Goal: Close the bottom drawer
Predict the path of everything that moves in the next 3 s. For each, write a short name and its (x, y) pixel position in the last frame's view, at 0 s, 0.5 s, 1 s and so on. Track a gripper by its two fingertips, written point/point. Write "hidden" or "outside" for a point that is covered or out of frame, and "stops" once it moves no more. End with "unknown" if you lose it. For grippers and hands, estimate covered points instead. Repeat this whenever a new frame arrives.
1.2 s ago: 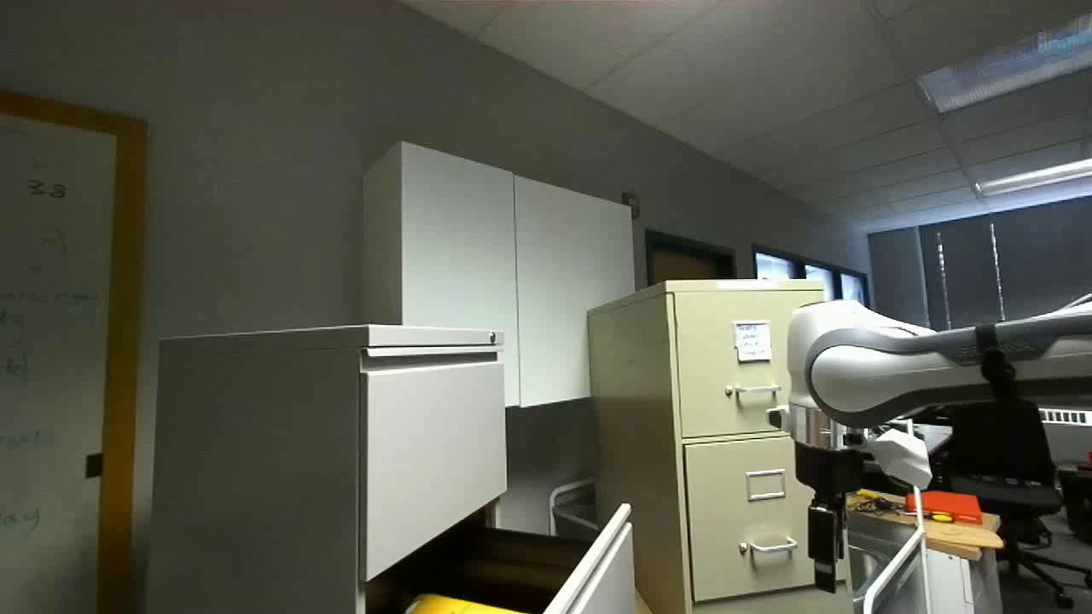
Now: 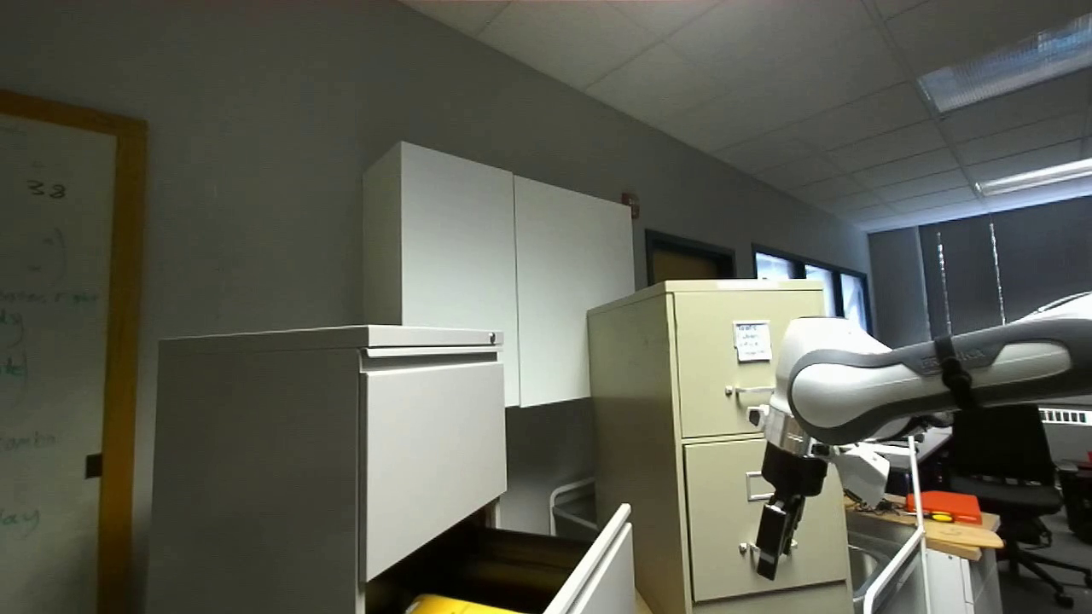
light gray cabinet drawer: (563, 573) (563, 573) (562, 573) (538, 572) (509, 571) (483, 571) (456, 571)
gripper: (785, 553)/(769, 577) (703, 574)/(693, 579) (636, 556)/(636, 556) (595, 543)/(595, 543) (553, 540)/(553, 540) (524, 536)/(524, 536) (498, 532)/(498, 532)

